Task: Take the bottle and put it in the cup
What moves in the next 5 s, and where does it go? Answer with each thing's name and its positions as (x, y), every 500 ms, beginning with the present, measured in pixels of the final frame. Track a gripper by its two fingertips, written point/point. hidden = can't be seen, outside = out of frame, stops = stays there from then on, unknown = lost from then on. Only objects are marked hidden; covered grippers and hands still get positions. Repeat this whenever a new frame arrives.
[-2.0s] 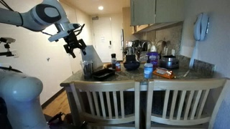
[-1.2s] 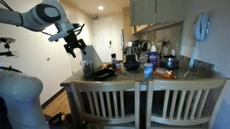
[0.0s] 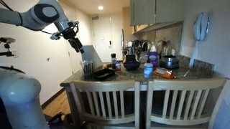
gripper: (83, 53)/(78, 52) (76, 40)/(75, 40) (77, 43)/(77, 43) (72, 47)/(76, 48) (72, 47)/(73, 48) (65, 44)/(67, 49) (65, 43)/(63, 49) (66, 41)/(64, 47) (80, 33)/(79, 37) (81, 35)/(81, 38) (98, 48)/(101, 50)

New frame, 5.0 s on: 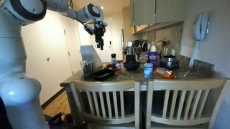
gripper: (98, 48)/(101, 50) (101, 50)/(104, 52) (104, 63)/(109, 64) (107, 62)/(112, 62) (108, 62)/(114, 62) (109, 62)/(115, 62) (111, 62)/(118, 61) (112, 63)/(119, 62) (111, 63)/(119, 62) (112, 63)/(120, 61) (115, 61)/(122, 59)

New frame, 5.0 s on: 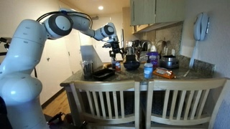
small bottle with orange label: (118, 66) (117, 66) (115, 65) (117, 64) (121, 62) (123, 54) (119, 42) (109, 38) (102, 48) stops
gripper: (115, 61)/(122, 59) (112, 65)/(119, 64) (112, 66)/(119, 65) (114, 67)/(118, 66) (115, 66)/(119, 65) (122, 54)/(127, 53) (116, 39)/(122, 38) (107, 37)/(111, 38) (102, 46)/(105, 47) stops

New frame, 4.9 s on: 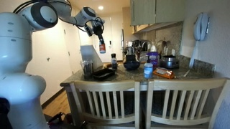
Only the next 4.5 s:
small bottle with orange label: (102, 47) (100, 48) (97, 46) (91, 49) (89, 53) (88, 55) (88, 58) (87, 66) stops
gripper: (103, 44)/(104, 47) (101, 46)/(103, 48) (99, 43)/(100, 44) (93, 48)/(92, 49) (91, 53)/(89, 54) (91, 54)/(89, 55) (91, 56)/(90, 56) (91, 56)/(91, 55) (91, 51)/(94, 51) (91, 51)/(94, 51)

